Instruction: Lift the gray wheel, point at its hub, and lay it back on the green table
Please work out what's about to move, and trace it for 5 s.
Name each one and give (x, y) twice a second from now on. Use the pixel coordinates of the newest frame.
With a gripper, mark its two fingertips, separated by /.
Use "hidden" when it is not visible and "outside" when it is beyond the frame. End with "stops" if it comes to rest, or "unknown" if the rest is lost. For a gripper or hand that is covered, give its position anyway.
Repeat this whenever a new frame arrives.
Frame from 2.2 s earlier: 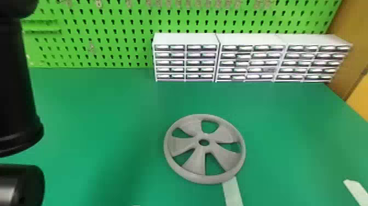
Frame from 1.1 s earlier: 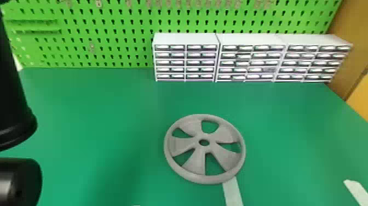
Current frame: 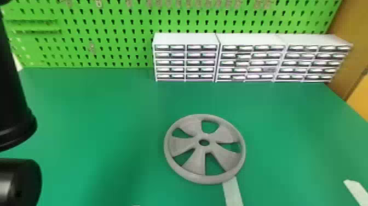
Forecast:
robot's left gripper: outside outside outside outside outside (75, 28)/(116, 30) (89, 60)/(125, 60) (95, 87)/(129, 85) (94, 102)/(128, 100) (100, 106)/(133, 105) (101, 106)/(134, 105)
robot's right gripper: outside outside outside outside outside (283, 40)/(319, 39) (283, 70)/(317, 69) (291, 92)/(326, 94) (284, 107)/(318, 109) (279, 112)/(312, 113) (277, 111)/(310, 112)

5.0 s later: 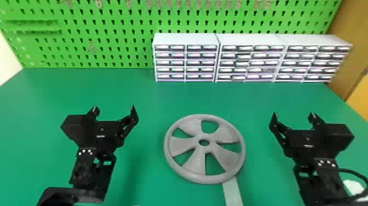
robot's left gripper: (101, 106)/(134, 105) (100, 102)/(133, 101) (99, 101)/(132, 100) (99, 97)/(133, 96) stops
robot's right gripper: (277, 111)/(310, 112) (278, 107)/(311, 108) (279, 106)/(312, 107) (278, 102)/(312, 103) (278, 101)/(312, 102) (277, 102)/(311, 102) (277, 101)/(311, 101) (276, 99)/(310, 100) (276, 95)/(309, 96) stops

